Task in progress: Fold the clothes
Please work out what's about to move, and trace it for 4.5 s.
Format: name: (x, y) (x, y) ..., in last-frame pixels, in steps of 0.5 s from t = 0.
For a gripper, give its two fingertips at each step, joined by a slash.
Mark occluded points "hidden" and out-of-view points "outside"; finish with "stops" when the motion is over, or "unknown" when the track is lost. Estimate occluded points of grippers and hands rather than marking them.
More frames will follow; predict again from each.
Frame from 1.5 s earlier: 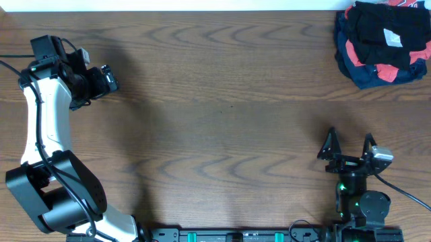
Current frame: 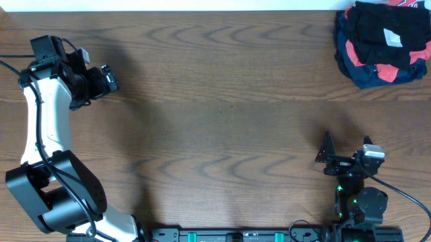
robot's left gripper: (89, 97)/(118, 84) (89, 97)/(118, 84) (95, 48)/(131, 42) (102, 86)/(140, 81) (108, 125)/(144, 121) (110, 136)/(145, 132) (108, 136)/(143, 131) (111, 139)/(146, 135) stops

